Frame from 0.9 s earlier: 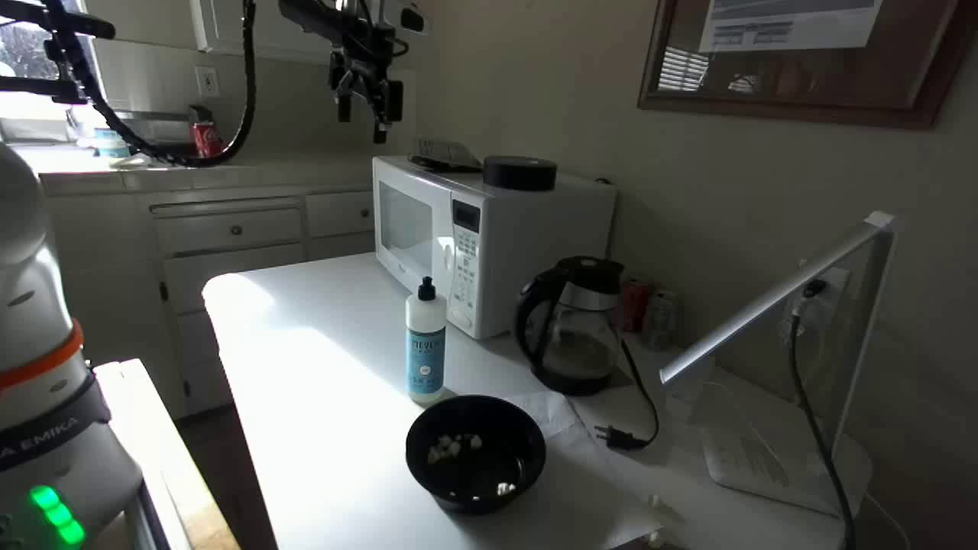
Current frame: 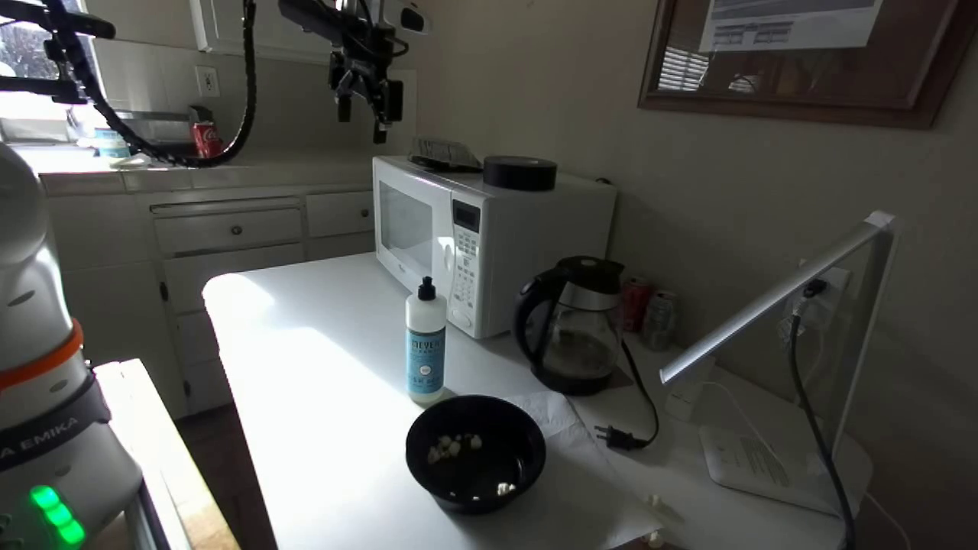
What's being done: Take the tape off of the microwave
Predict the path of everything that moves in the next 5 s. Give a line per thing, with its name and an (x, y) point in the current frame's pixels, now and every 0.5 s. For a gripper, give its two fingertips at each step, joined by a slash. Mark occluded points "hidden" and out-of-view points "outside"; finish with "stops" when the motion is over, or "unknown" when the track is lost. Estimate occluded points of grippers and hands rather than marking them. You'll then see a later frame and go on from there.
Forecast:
gripper: (380, 143)/(346, 124) (380, 143)/(346, 124) (440, 87)/(403, 77) (480, 77)/(441, 75) (496, 91)/(455, 91) (516, 128)/(473, 132) (519, 141)/(477, 143) (521, 145)/(479, 146) (518, 165)/(478, 165) (507, 173)/(486, 173) (499, 167)/(480, 166)

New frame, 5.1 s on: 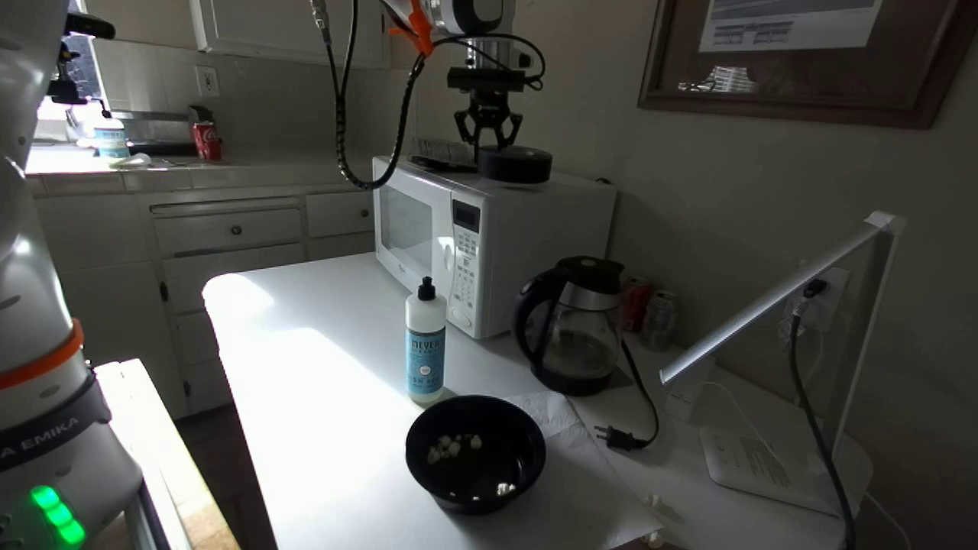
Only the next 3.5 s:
black tape roll: (515, 163) (486, 156) (421, 190) (371, 231) (358, 249) (346, 265) (340, 278) (338, 284)
gripper: (499, 164)/(480, 163) (475, 154)/(457, 151) (418, 180)/(405, 175) (346, 234)/(332, 229) (342, 246)/(327, 243) (341, 261)/(326, 257) (322, 249)/(297, 241) unknown

